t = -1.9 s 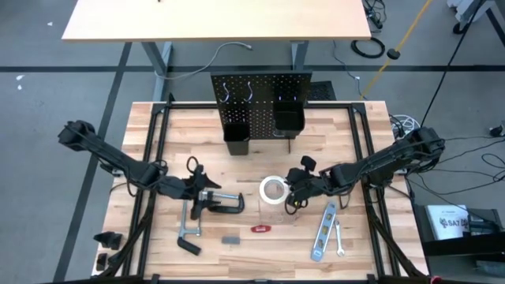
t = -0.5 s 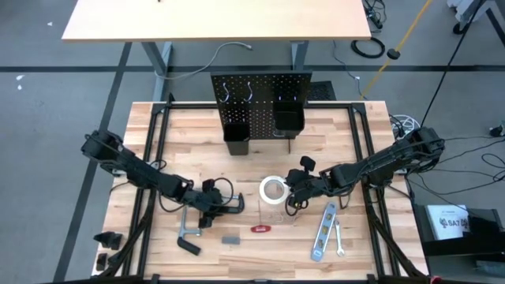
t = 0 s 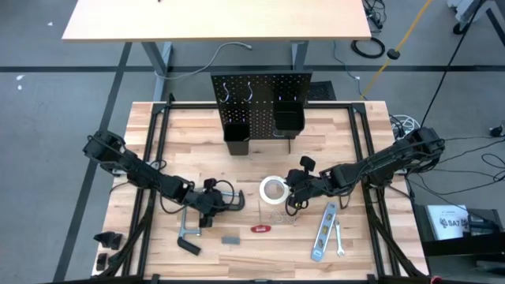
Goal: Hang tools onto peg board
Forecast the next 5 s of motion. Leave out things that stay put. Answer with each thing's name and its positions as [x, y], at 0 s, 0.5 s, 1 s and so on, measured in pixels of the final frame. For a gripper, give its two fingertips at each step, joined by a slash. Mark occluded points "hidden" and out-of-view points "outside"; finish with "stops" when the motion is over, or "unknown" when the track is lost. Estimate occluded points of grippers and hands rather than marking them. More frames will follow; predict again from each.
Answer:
black C-clamp: [224, 201] [227, 201] [231, 206] [236, 207] [239, 204] [242, 200] [244, 197] [245, 195] [246, 193] stops
robot's left gripper: [222, 203]/[222, 211] [226, 206]/[226, 212] [229, 212]/[228, 217] [233, 214]/[231, 219] [238, 207]/[236, 212] [240, 204]/[238, 208] [241, 202]/[239, 206] [241, 201]/[239, 205] [242, 199]/[240, 204] [243, 197]/[241, 201] [244, 195]/[240, 201]
robot's right gripper: [284, 182]/[285, 179] [283, 182]/[284, 179] [278, 186]/[278, 182] [266, 203]/[265, 200] [264, 206]/[261, 196] [262, 200]/[259, 190] [260, 194]/[259, 190] [260, 193]/[259, 188] [261, 196]/[259, 188] [258, 190]/[257, 184] [258, 189]/[258, 186]

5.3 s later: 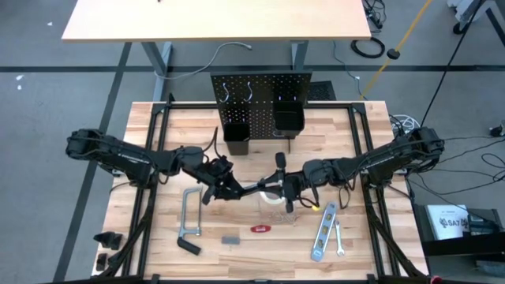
black C-clamp: [249, 189] [252, 189] [249, 176] [249, 170] [249, 165] [249, 164] [249, 164] [239, 168] stops
robot's left gripper: [244, 192]/[240, 199] [240, 180]/[235, 189] [233, 170]/[230, 181] [234, 167]/[231, 179] [235, 162]/[233, 174] [234, 165]/[234, 168] [234, 164]/[234, 167] [230, 161]/[230, 163] [230, 162]/[230, 163] [229, 158]/[229, 160] [228, 157]/[228, 158]
robot's right gripper: [258, 187]/[258, 184] [267, 185]/[267, 181] [266, 174]/[266, 170] [266, 167]/[266, 164] [265, 161]/[266, 158] [265, 160]/[266, 157] [264, 162]/[266, 152] [264, 167]/[268, 152] [264, 170]/[267, 155] [258, 179]/[260, 164] [252, 178]/[254, 164]

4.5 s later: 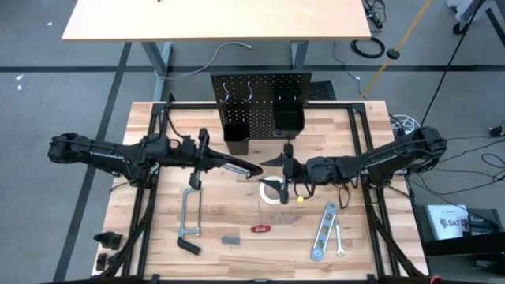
black C-clamp: [241, 166] [241, 167] [241, 167] [245, 170] [251, 175] [252, 171] [249, 162] [248, 159] [248, 159] [247, 159] [244, 154]
robot's left gripper: [229, 158]/[229, 160] [228, 157]/[228, 158] [228, 158]/[228, 159] [229, 156]/[227, 166] [231, 161]/[229, 171] [229, 165]/[228, 175] [224, 159]/[223, 169] [236, 158]/[235, 168] [242, 159]/[241, 167] [238, 163]/[238, 166] [226, 157]/[225, 160]
robot's right gripper: [258, 179]/[260, 164] [252, 178]/[254, 164] [253, 172]/[254, 169] [254, 172]/[254, 169] [255, 173]/[255, 172] [258, 163]/[258, 162] [257, 154]/[258, 153] [258, 152]/[258, 151] [258, 152]/[258, 150] [257, 154]/[257, 153] [255, 158]/[255, 156]

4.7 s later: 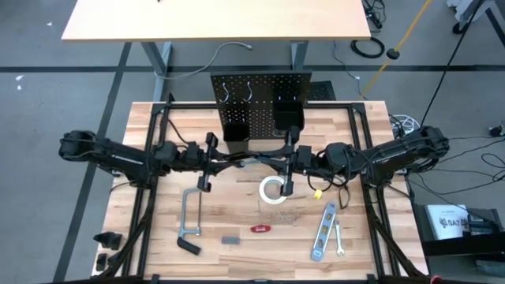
black C-clamp: [247, 159] [242, 151] [238, 143] [235, 131] [235, 115] [234, 106] [234, 103] stops
robot's left gripper: [233, 160]/[233, 163] [221, 154]/[221, 157] [217, 146]/[217, 149] [218, 132]/[218, 135] [218, 113]/[219, 116] [217, 105]/[218, 107] [219, 101]/[220, 104] [218, 98]/[219, 100] stops
robot's right gripper: [256, 156]/[256, 154] [254, 156]/[255, 155] [253, 149]/[254, 148] [253, 134]/[254, 133] [254, 115]/[254, 114] [254, 106]/[254, 105] stops

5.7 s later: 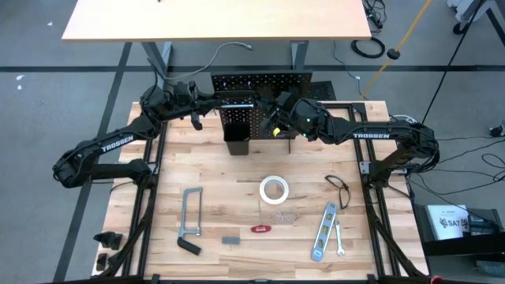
robot's left gripper: [221, 96]/[222, 98] [220, 93]/[222, 97] [220, 93]/[222, 97] [221, 96]/[222, 100] [222, 98]/[223, 103] [216, 95]/[218, 105] [209, 93]/[212, 103] stops
robot's right gripper: [255, 104]/[255, 103] [254, 104]/[255, 103] [255, 103]/[256, 102] [255, 102]/[256, 102] [255, 102]/[255, 101] [255, 102]/[255, 101] [255, 99]/[256, 99] [258, 95]/[259, 94] stops

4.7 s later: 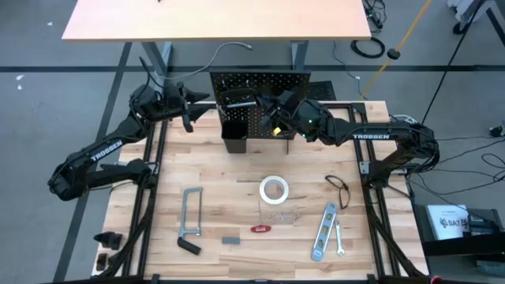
black C-clamp: [238, 99] [227, 99] [227, 99] [227, 99] [227, 99] [227, 99] [228, 99] [229, 99] [232, 99] [237, 99] [239, 99]
robot's left gripper: [210, 96]/[212, 106] [210, 96]/[212, 106] [205, 93]/[207, 104] [196, 89]/[201, 99] [202, 92]/[207, 102] [209, 95]/[213, 106] [210, 96]/[212, 101] [210, 96]/[210, 97] [212, 95]/[212, 96] [221, 95]/[221, 96] [221, 94]/[222, 97]
robot's right gripper: [258, 96]/[260, 94] [257, 98]/[261, 94] [255, 105]/[258, 101] [252, 127]/[255, 121] [251, 143]/[253, 137] [251, 144]/[253, 138] [251, 144]/[253, 138] [251, 145]/[253, 139] [251, 145]/[253, 139] [255, 144]/[258, 138] [257, 144]/[260, 138]

